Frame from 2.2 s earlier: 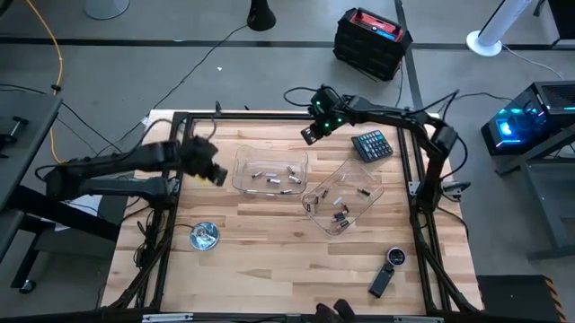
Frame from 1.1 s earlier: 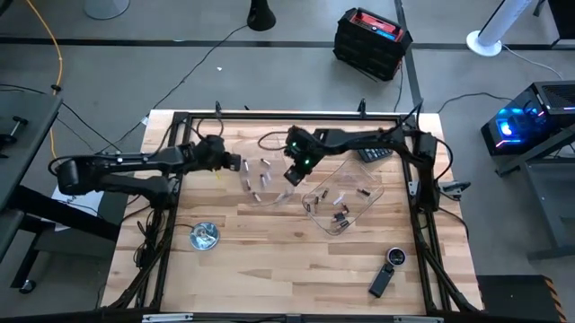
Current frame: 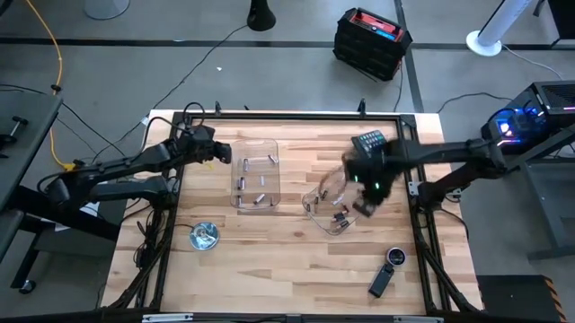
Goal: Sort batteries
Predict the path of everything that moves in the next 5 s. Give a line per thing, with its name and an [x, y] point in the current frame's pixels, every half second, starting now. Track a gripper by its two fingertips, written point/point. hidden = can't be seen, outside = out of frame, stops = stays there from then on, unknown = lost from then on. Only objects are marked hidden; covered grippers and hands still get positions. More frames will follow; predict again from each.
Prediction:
clear tray with silver batteries: [255, 175] [258, 176] [261, 177] [268, 175] [275, 177] [276, 181] [275, 182] [275, 183] stops
clear tray with dark batteries: [342, 196] [342, 196] [341, 196] [331, 189] [325, 184] [325, 184] [325, 188] [325, 192] [323, 190] [320, 182] [320, 181]
robot's left gripper: [229, 145]/[229, 145] [225, 181]/[225, 181] [236, 182]/[236, 182] [244, 181]/[244, 181] [252, 176]/[252, 176] [254, 188]/[254, 188] [249, 195]/[249, 195] [243, 183]/[243, 183] [244, 178]/[244, 178] [245, 182]/[245, 182] [249, 156]/[249, 156]
robot's right gripper: [370, 203]/[370, 203] [388, 225]/[388, 225] [383, 220]/[383, 220] [369, 191]/[369, 191] [348, 173]/[348, 173] [345, 173]/[345, 173] [346, 177]/[346, 177] [365, 205]/[365, 205] [348, 232]/[348, 232] [342, 225]/[342, 225] [347, 180]/[347, 180]

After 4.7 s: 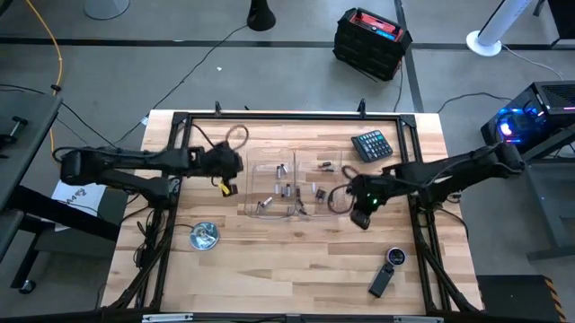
robot's left gripper: [243, 172]/[243, 172] [244, 154]/[244, 154] [241, 173]/[241, 173] [241, 175]/[241, 175] [241, 175]/[241, 175] [234, 176]/[234, 176] [226, 172]/[226, 172] stops
robot's right gripper: [350, 218]/[350, 218] [339, 162]/[339, 162] [340, 154]/[340, 154] [347, 163]/[347, 163] [348, 182]/[348, 182] [355, 181]/[355, 181] [367, 172]/[367, 172] [363, 174]/[363, 174] stops

